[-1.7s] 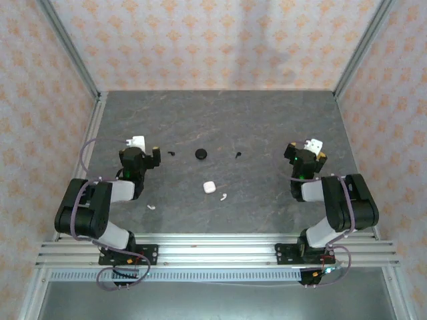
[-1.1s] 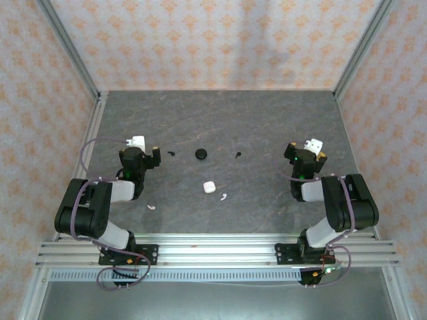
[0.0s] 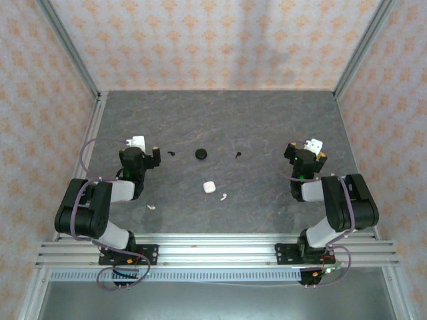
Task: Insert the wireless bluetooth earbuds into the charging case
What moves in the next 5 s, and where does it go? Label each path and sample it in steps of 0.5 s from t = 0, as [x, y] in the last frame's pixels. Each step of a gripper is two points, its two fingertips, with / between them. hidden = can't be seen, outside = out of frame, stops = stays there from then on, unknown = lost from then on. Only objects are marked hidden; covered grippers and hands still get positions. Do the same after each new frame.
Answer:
robot's left gripper: [130, 149]/[154, 148] [123, 138]/[147, 134] [119, 150]/[143, 142] [152, 175]/[175, 171] [155, 177]/[178, 172] [156, 177]/[179, 172] [156, 177]/[179, 173] [158, 173]/[181, 170] [165, 160]/[184, 163] [168, 159]/[187, 165] [159, 167]/[180, 170]
robot's right gripper: [296, 144]/[318, 152] [297, 137]/[320, 145] [265, 138]/[288, 144] [207, 175]/[227, 171] [205, 179]/[221, 176] [203, 185]/[219, 182] [204, 187]/[217, 184] [209, 180]/[219, 179] [218, 145]/[228, 146] [218, 143]/[227, 145] [207, 178]/[217, 181]

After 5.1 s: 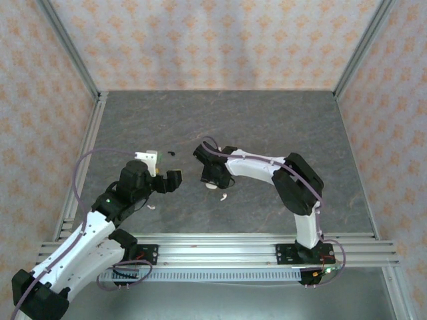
robot's left gripper: [158, 169]/[179, 172] [164, 179]/[180, 178] [184, 192]/[190, 191] [205, 196]/[207, 196] [204, 188]/[206, 188] [201, 181]/[203, 181] [187, 171]/[193, 170] [169, 174]/[181, 171] [168, 178]/[180, 174] stops
robot's right gripper: [208, 179]/[218, 182] [214, 165]/[227, 170] [210, 163]/[215, 164] [212, 172]/[215, 173] [218, 179]/[221, 180] [220, 187]/[223, 188] [219, 183]/[230, 183] [203, 184]/[215, 174] [206, 189]/[218, 177] [207, 186]/[218, 175] [209, 185]/[219, 176]

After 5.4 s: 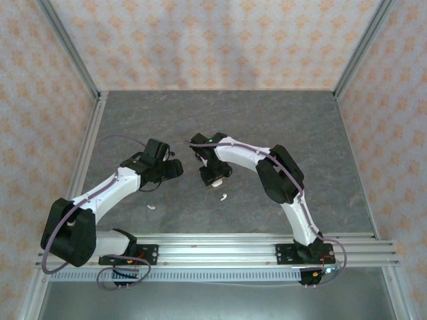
white charging case: [216, 181] [218, 182] [215, 174] [212, 161] [211, 157] [211, 153] [215, 151] [216, 150] [216, 149] [215, 148] [208, 137]
robot's left gripper: [166, 173]/[179, 169] [161, 176]/[174, 173] [178, 169]/[191, 170] [184, 156]/[197, 159] [186, 155]/[199, 159] [191, 153]/[203, 156] [201, 149]/[209, 153] [207, 152]/[215, 157] [215, 151]/[220, 154] [218, 150]/[219, 150] [209, 141]/[209, 141]
robot's right gripper: [211, 184]/[220, 178] [215, 183]/[224, 181] [210, 170]/[219, 170] [208, 158]/[217, 159] [205, 151]/[214, 153] [206, 146]/[215, 150] [211, 144]/[219, 149] [214, 143]/[221, 149] [213, 145]/[220, 150] [211, 141]/[221, 150] [213, 131]/[224, 140]

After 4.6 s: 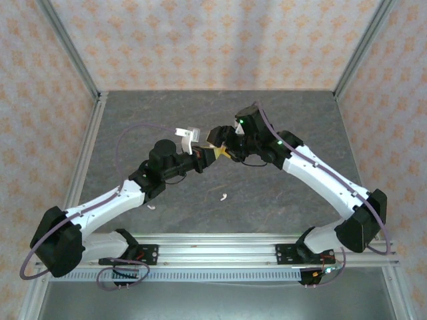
white charging case: [215, 147] [206, 135] [206, 134] [206, 132] [206, 131] [206, 131] [209, 133] [209, 136] [208, 138] [207, 139] [203, 144]
robot's left gripper: [218, 149]/[218, 150] [207, 141]/[208, 141] [209, 142]/[209, 143] [209, 139]/[209, 139] [209, 138]/[209, 138] [208, 139]/[210, 139] [202, 140]/[209, 141] [197, 146]/[204, 150] [203, 143]/[206, 145] [204, 144]/[205, 144] [198, 149]/[199, 150]
robot's right gripper: [209, 140]/[221, 149] [216, 127]/[226, 136] [210, 128]/[217, 134] [208, 128]/[213, 133] [206, 127]/[208, 129] [207, 129]/[208, 130] [210, 131]/[212, 131] [209, 135]/[212, 134] [207, 135]/[208, 135] [206, 134]/[207, 133] [200, 139]/[203, 138]

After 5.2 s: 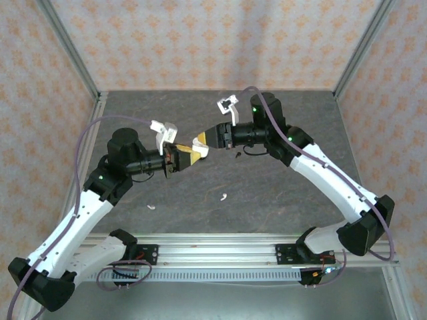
white charging case: [201, 147] [188, 148] [176, 149] [167, 151] [165, 152] [164, 152] [165, 151] [165, 153] [167, 154] [169, 156] [169, 157]
white earbud: [151, 207] [151, 207] [151, 207] [151, 207] [151, 207] hidden hidden hidden hidden [202, 195] [202, 195]
robot's left gripper: [197, 152]/[198, 153] [189, 155]/[190, 156] [174, 158]/[175, 160] [163, 156]/[165, 158] [162, 158]/[164, 160] [162, 159]/[164, 160] [164, 158]/[165, 159] [164, 158]/[165, 159] [165, 160]/[167, 161] [168, 162]/[169, 163] [168, 163]/[169, 164]
robot's right gripper: [199, 138]/[203, 137] [201, 136]/[208, 136] [198, 148]/[207, 149] [156, 196]/[165, 194] [148, 204]/[156, 200] [152, 209]/[160, 204] [155, 208]/[160, 205] [173, 204]/[176, 202] [204, 195]/[207, 193] [205, 185]/[214, 181] [202, 186]/[210, 187]

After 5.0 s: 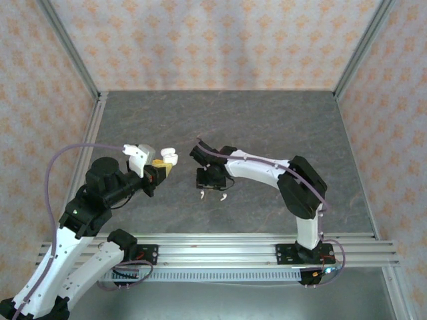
white charging case: [169, 157] [171, 160] [172, 161] [171, 161] [172, 159] [175, 153] [180, 148] stops
white earbud: [202, 195] [202, 195] [202, 195] [203, 193] [204, 185] hidden hidden hidden hidden hidden hidden
robot's left gripper: [168, 163]/[169, 164] [169, 166]/[170, 167] [171, 167]/[172, 168] [170, 167]/[171, 168] [170, 166]/[171, 167] [174, 159]/[175, 160] [178, 155]/[179, 156] stops
robot's right gripper: [202, 186]/[209, 187] [199, 189]/[207, 190] [200, 191]/[206, 191] [203, 191]/[205, 191] [203, 173]/[204, 173] [199, 145]/[199, 145] [189, 142]/[190, 142] [183, 138]/[184, 137] stops

